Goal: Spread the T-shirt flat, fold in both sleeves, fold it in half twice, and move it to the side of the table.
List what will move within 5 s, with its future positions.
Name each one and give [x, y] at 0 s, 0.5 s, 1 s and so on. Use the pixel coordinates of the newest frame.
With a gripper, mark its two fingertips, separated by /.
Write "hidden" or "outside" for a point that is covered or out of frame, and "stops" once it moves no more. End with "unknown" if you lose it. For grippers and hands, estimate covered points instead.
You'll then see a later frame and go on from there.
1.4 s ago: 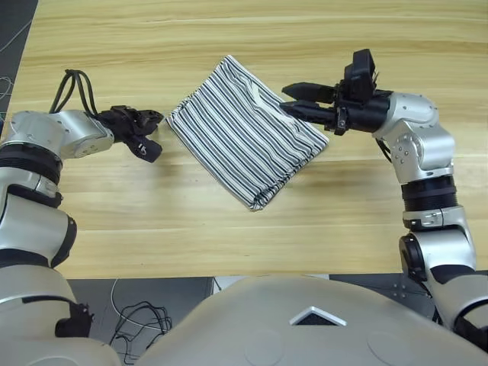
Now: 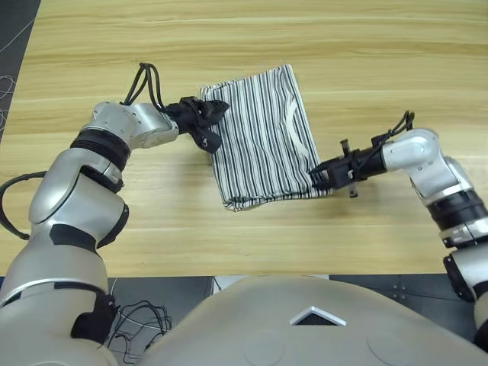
striped T-shirt: [264, 141] [263, 146] [262, 147] [262, 147] [262, 148] [262, 148] [264, 172] [266, 156] [261, 148] [260, 142] [259, 141]
left gripper: [230, 105]/[224, 114] [218, 62]/[215, 76] [215, 92]/[214, 115] [204, 179]/[200, 207] [232, 175]/[227, 203] [234, 191]/[230, 200] [242, 217]/[238, 224] [220, 170]/[218, 181] [213, 116]/[213, 127] [193, 94]/[198, 108] [189, 80]/[196, 95]
right gripper: [309, 172]/[312, 185] [313, 179]/[317, 193] [318, 180]/[324, 198] [318, 183]/[326, 207] [292, 181]/[300, 203] [291, 195]/[298, 204] [304, 204]/[310, 213] [304, 156]/[310, 169] [297, 114]/[302, 127] [301, 78]/[297, 92] [283, 82]/[278, 94]

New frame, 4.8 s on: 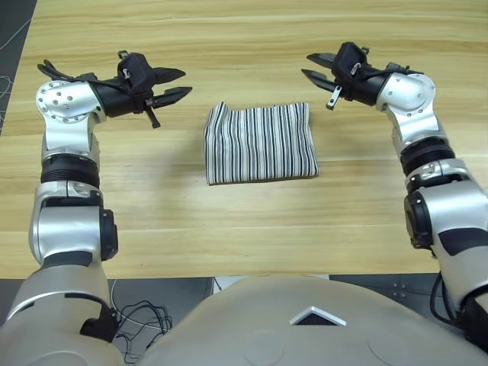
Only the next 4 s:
striped T-shirt: [260, 143] [258, 138] [383, 137] [460, 138] stops
left gripper: [185, 73]/[192, 88] [195, 91]/[201, 104] [176, 35]/[188, 45] [164, 15]/[179, 20] [170, 33]/[186, 36] [187, 33]/[206, 37] [203, 33]/[225, 40] [207, 37]/[228, 48] [204, 39]/[224, 50]
right gripper: [307, 56]/[301, 69] [248, 120]/[244, 131] outside outside [298, 57]/[288, 66] [300, 60]/[287, 71] [302, 62]/[286, 75] [301, 66]/[286, 80] [298, 69]/[284, 83]

